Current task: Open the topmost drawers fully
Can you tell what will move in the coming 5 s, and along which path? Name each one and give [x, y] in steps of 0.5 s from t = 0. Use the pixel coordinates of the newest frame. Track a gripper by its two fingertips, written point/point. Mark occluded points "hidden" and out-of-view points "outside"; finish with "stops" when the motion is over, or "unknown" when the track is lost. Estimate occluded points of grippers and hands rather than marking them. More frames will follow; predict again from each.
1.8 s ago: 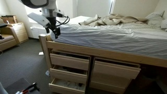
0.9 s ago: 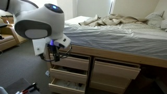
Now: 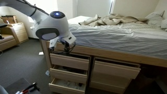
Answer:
gripper: [69, 53]/[69, 45] [74, 51]/[76, 44] [77, 51]/[79, 46] [98, 56]/[103, 50] [104, 60]/[109, 54] [109, 72]/[112, 65] [114, 77]/[117, 71] [112, 87]/[112, 79] outside/[129, 85] outside/[128, 91] outside/[126, 91]

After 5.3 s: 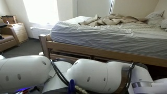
gripper: outside/[128, 90] outside outside/[131, 90] [127, 82]/[121, 73] [112, 65]/[109, 58] [111, 70]/[109, 63] [103, 70]/[102, 63] [103, 63]/[101, 57] [103, 64]/[101, 58] [98, 68]/[97, 62] [100, 66]/[99, 60]

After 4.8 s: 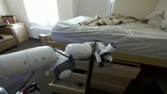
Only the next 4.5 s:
gripper: [99, 67]/[97, 61] [101, 66]/[101, 60] [100, 66]/[100, 60] [102, 73]/[102, 67] [104, 72]/[104, 66] [105, 71]/[104, 64] [105, 71]/[103, 65] [104, 71]/[103, 65] [104, 71]/[103, 65] [104, 69]/[103, 63]

